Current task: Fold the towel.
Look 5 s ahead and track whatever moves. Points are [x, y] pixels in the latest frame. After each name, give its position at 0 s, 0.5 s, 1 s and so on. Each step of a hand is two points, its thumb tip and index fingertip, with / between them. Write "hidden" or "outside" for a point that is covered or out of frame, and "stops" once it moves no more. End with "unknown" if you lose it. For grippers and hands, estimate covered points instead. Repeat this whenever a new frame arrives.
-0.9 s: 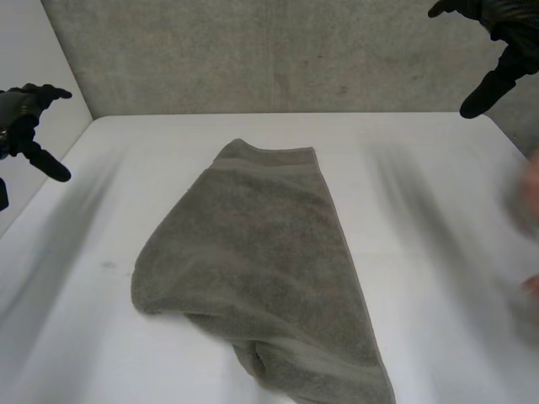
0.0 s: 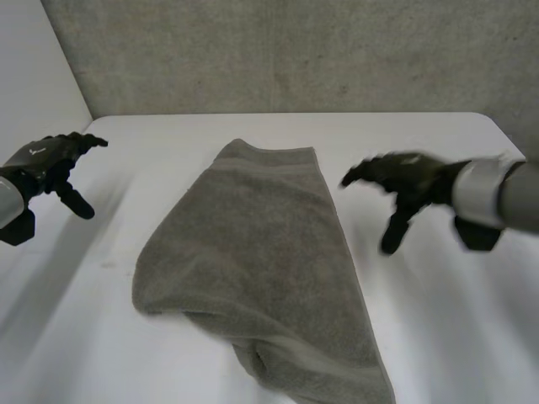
gray towel: [268, 267] [268, 267] [269, 267] [280, 257] [292, 247] [365, 245] [379, 245] [379, 245] [382, 245] [377, 246] [366, 246]
left robot hand: [91, 215]/[107, 143] [104, 221]/[123, 149] [117, 226]/[138, 156] [128, 229]/[151, 158] [140, 231]/[164, 160] [216, 223]/[245, 170] [245, 228]/[272, 194] [254, 225]/[275, 202] [249, 193]/[263, 178] [237, 186]/[245, 177] [222, 209]/[228, 203]
right robot hand: [386, 251]/[342, 184] [354, 258]/[327, 221] [322, 266]/[312, 258] [334, 255]/[323, 245] [346, 244]/[333, 232] [451, 264]/[419, 221] [466, 281]/[432, 228] [458, 291]/[423, 239] [452, 290]/[417, 235] [411, 300]/[377, 237] [352, 321]/[330, 266]

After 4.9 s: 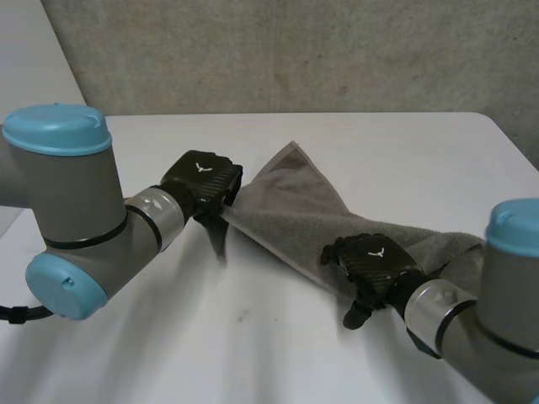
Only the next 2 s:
gray towel: [366, 247] [365, 246] [358, 244] [349, 253] [341, 261]
left robot hand: [222, 210]/[229, 205] [219, 202]/[226, 197] [184, 187]/[193, 185] [198, 249]/[224, 218] [210, 299]/[249, 245]
right robot hand: [348, 325]/[323, 262] [367, 303]/[355, 282] [410, 261]/[392, 242] [405, 248]/[386, 230] [402, 238]/[381, 220]

